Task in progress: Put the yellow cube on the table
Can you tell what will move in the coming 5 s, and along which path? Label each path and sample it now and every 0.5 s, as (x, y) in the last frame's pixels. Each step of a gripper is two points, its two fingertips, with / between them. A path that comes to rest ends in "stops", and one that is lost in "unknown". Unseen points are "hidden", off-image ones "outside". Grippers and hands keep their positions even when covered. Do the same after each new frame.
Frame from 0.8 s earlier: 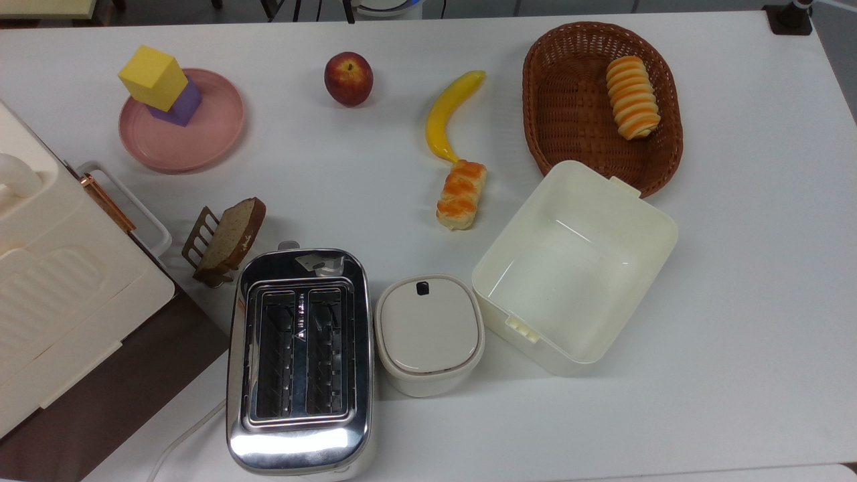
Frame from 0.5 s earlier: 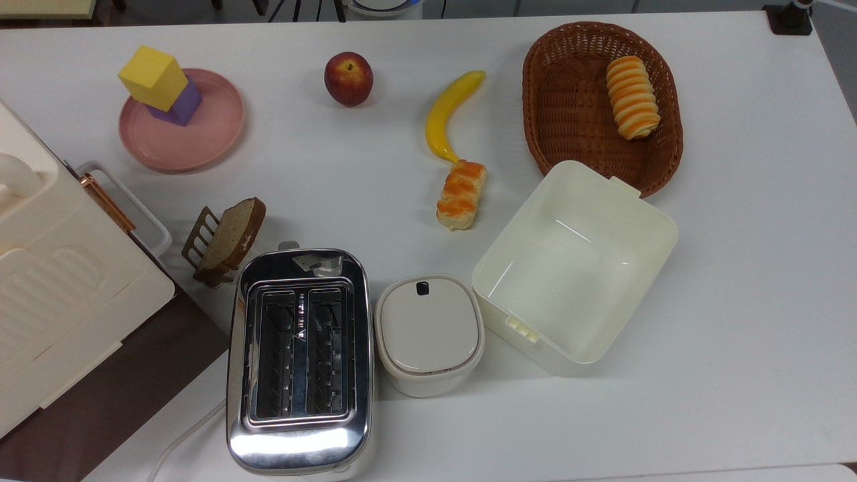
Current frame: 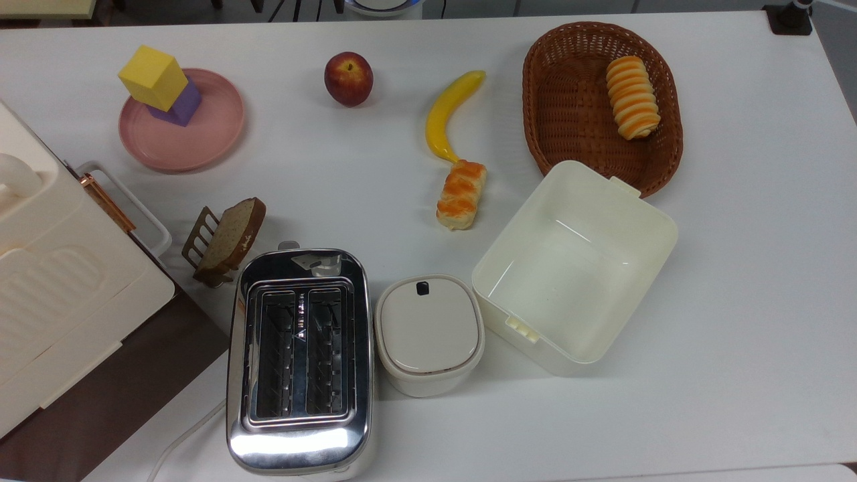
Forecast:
gripper: (260, 9)/(334, 9) (233, 1)/(304, 9) (208, 8)/(267, 30) outside/(189, 21) (101, 15)/(152, 50) (91, 20)/(140, 56) (96, 27)/(147, 60) (119, 45)/(171, 70) (117, 44)/(169, 68) (108, 47)/(160, 71) (114, 53)/(165, 76)

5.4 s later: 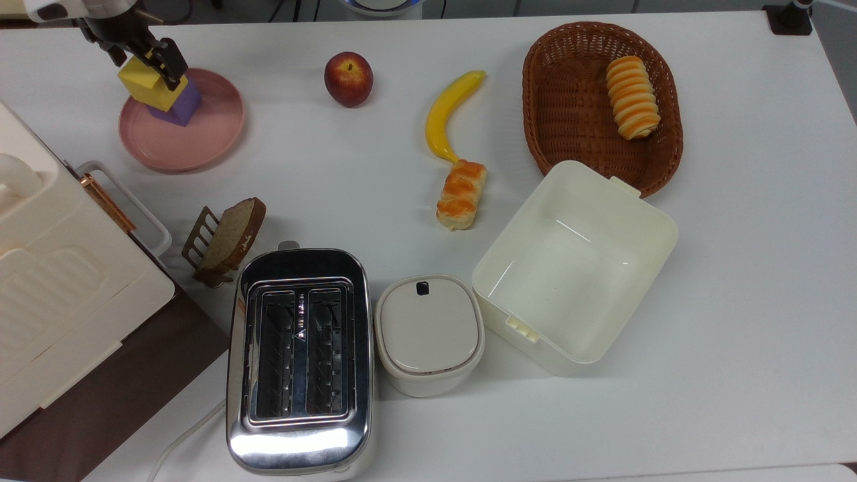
yellow cube: (153, 78) (152, 79) (163, 80) (246, 117) (316, 165) (315, 184) (311, 226) stops
gripper: (120, 61)/(171, 83) (132, 71)/(164, 82) (140, 69)/(172, 80) (234, 103)/(267, 117) (299, 149)/(331, 165) (297, 160)/(336, 181) (279, 152)/(334, 181) (237, 73)/(303, 96) (196, 5)/(267, 17) outside/(292, 2) outside/(295, 1)

